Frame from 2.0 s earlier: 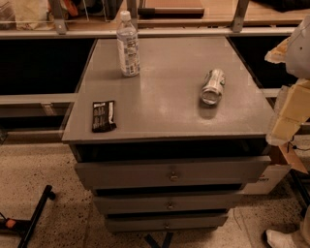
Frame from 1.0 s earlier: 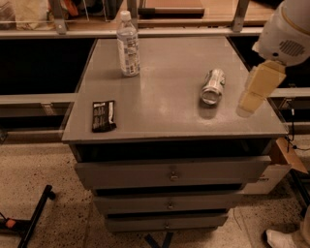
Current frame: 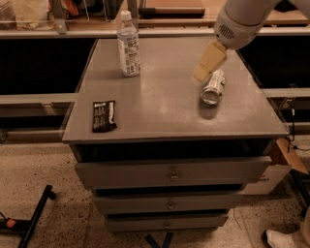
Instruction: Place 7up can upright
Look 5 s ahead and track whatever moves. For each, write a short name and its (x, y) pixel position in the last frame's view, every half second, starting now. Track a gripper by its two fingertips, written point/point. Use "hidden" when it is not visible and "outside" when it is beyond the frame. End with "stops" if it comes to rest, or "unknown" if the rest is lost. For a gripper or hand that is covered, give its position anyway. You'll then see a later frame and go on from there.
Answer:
robot gripper with yellow fingers: (196, 83)/(232, 50) (191, 79)/(237, 55) (186, 76)/(242, 60) (182, 72)/(245, 64) (181, 68)/(243, 66) (180, 64)/(242, 67) (181, 64)/(243, 69) (186, 69)/(247, 76) (195, 78)/(239, 83) (201, 85)/(229, 86) (198, 81)/(226, 82)

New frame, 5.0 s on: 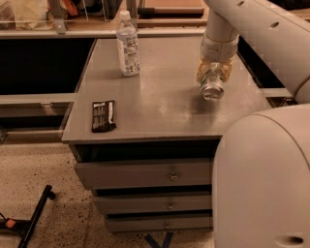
silver and green 7up can: (213, 81) (216, 75) (219, 77) (217, 74) (215, 68) (212, 66) (211, 66) (211, 67) (210, 69) stops
robot gripper with yellow fingers: (198, 81)/(226, 82) (199, 72)/(227, 72) (202, 70)/(228, 69) (200, 67)/(225, 65) (197, 62)/(218, 57) (196, 60)/(212, 51) (196, 61)/(208, 47) (196, 63)/(209, 49) (197, 65)/(210, 51) (198, 67)/(211, 52) (199, 68)/(211, 53)

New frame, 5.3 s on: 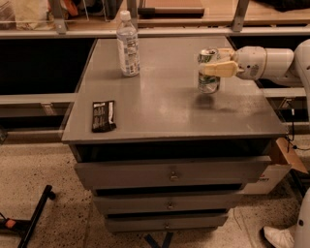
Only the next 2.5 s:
silver and green 7up can: (209, 71) (211, 74) (214, 77) stops
robot gripper with yellow fingers: (200, 69)/(211, 54) (203, 72)/(213, 57) (206, 76)/(217, 60) (213, 87)/(219, 53) (216, 89)/(221, 48) (216, 80)/(224, 37)

